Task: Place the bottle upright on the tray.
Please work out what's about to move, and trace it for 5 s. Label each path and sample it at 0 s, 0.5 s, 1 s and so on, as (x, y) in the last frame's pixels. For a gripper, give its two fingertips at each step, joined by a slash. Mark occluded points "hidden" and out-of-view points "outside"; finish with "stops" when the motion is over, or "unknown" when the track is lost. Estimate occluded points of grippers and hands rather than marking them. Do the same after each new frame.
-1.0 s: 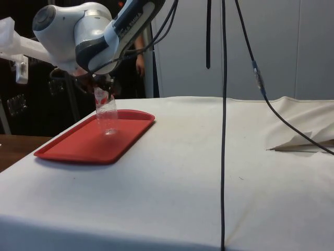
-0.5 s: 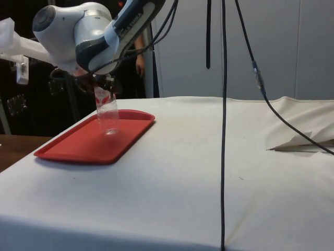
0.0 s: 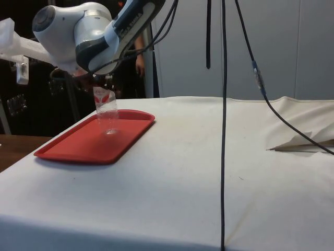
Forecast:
black robot gripper: (93, 95)/(118, 97) (91, 96)/(118, 97) (89, 93)/(115, 95) (85, 88)/(111, 90) (82, 83)/(108, 85) (78, 76)/(104, 79) (75, 69)/(101, 73) (73, 63)/(99, 68) (72, 59)/(97, 63) (71, 53)/(96, 56) (69, 44)/(94, 45)

